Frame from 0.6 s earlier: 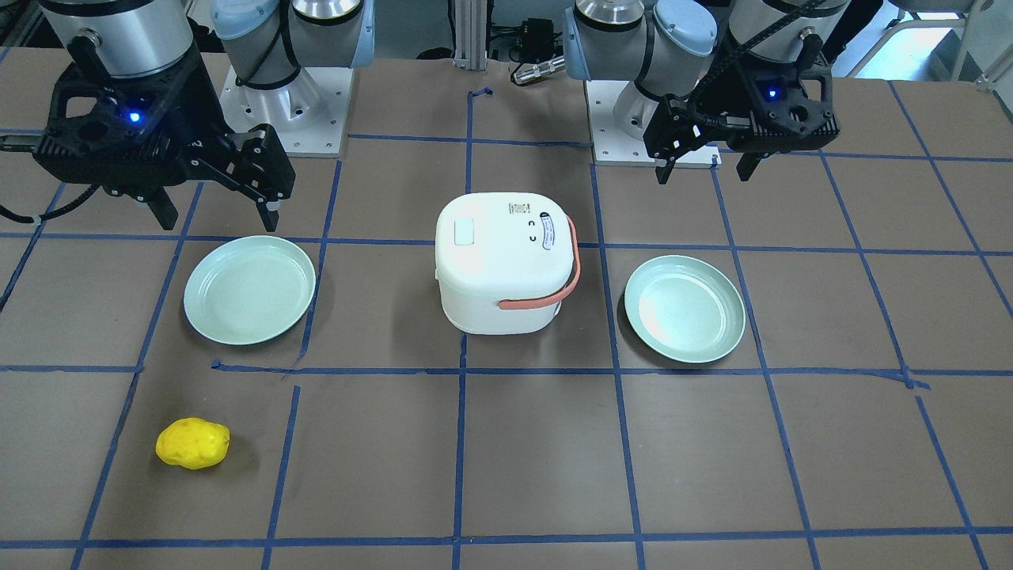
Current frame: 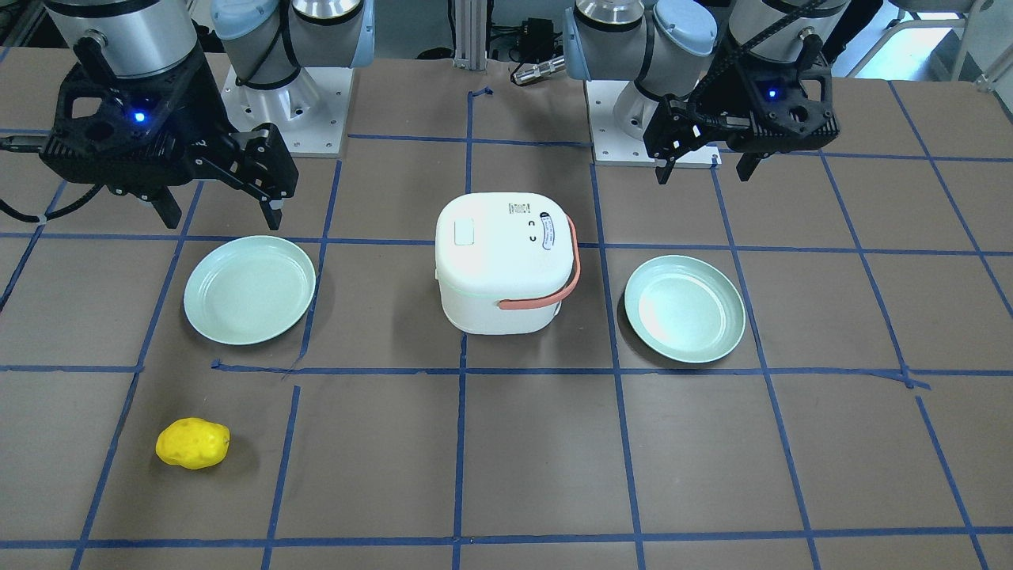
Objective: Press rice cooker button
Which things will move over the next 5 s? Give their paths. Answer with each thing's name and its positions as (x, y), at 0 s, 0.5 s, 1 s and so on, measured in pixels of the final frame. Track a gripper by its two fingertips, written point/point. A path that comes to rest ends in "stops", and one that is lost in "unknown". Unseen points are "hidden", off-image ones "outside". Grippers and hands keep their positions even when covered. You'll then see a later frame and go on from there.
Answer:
robot's right gripper: (272, 225)/(179, 222) (281, 225)/(189, 223) (292, 225)/(214, 225) (333, 211)/(293, 211) (388, 207)/(373, 207) (419, 219)/(417, 219) (448, 229)/(446, 229) (456, 232)/(454, 232) (457, 235)/(455, 235) (459, 239)/(454, 239) (460, 225)/(417, 221)

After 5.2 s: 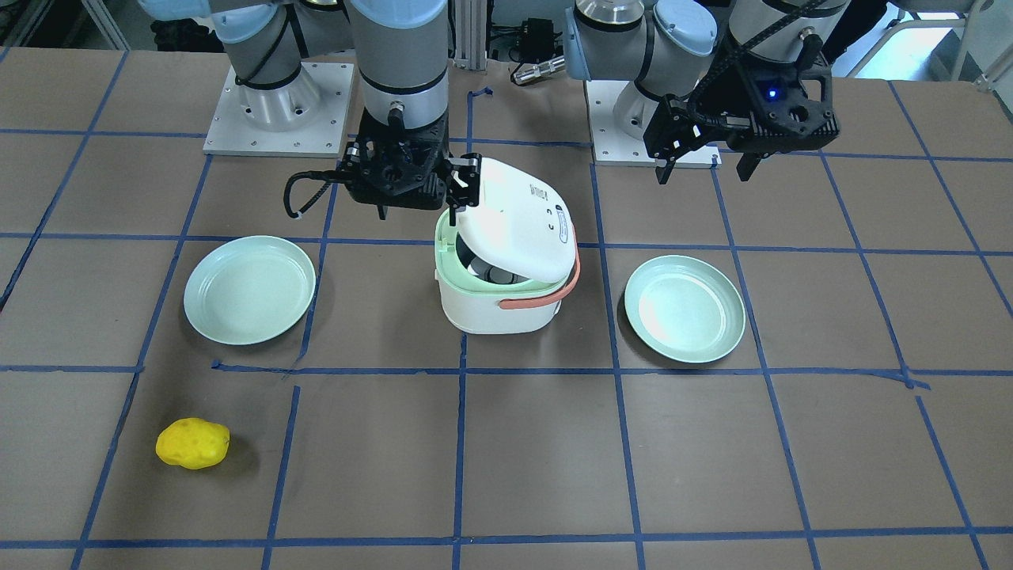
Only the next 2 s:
white rice cooker lid: (516, 220) (567, 197) stops
robot's right gripper: (447, 223)/(388, 216) (375, 227)/(292, 226) (300, 234)/(209, 235) (294, 213)/(205, 214) (294, 197)/(206, 197)

